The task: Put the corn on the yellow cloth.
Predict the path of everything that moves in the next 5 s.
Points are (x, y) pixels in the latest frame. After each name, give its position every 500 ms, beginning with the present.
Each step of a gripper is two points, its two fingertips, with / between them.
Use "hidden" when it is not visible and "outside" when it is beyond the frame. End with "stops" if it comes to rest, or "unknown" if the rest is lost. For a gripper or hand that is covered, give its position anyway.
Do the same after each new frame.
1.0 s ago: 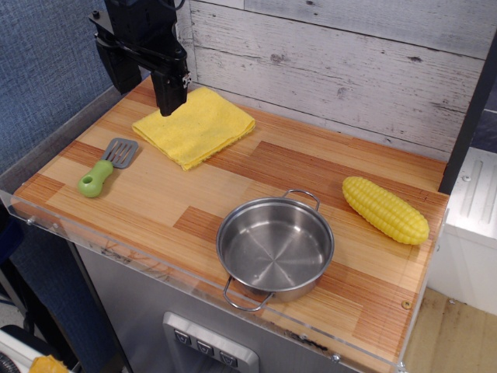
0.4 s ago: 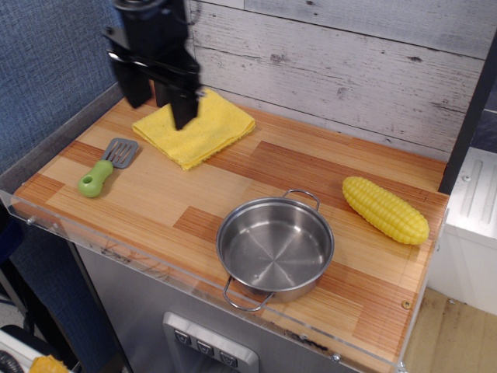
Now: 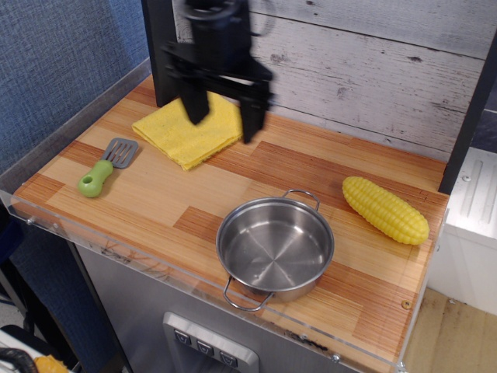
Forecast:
yellow corn cob: (385, 211) (385, 211) (385, 211) (385, 211) (385, 211) (377, 212) (378, 212) (374, 199) (370, 155) (328, 103) (269, 57)
black robot gripper: (196, 122)/(248, 141) (270, 154)/(333, 165) (344, 186)/(418, 189) (345, 195)/(410, 193) (346, 205)/(402, 197) (345, 222)/(401, 217) (354, 227)/(401, 226) (349, 211)/(396, 218) (344, 164)/(391, 176) (305, 107)/(349, 123) (249, 57)/(291, 73)

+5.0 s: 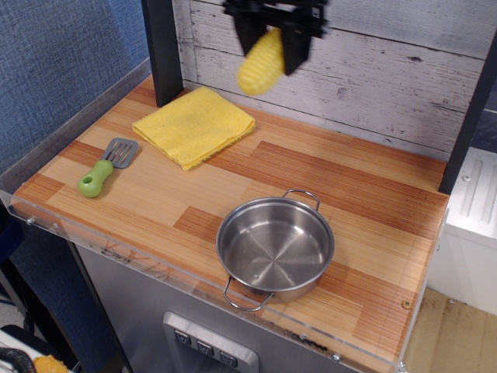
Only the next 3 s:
yellow corn cob: (269, 57) (203, 60) (169, 89) (179, 111) (183, 119) stops
black robot gripper: (249, 57)/(291, 73) (185, 56)/(224, 73) (151, 84)/(187, 101) (160, 108)/(194, 123) (162, 118)/(197, 131) (165, 117)/(202, 130) (178, 54)/(213, 70)

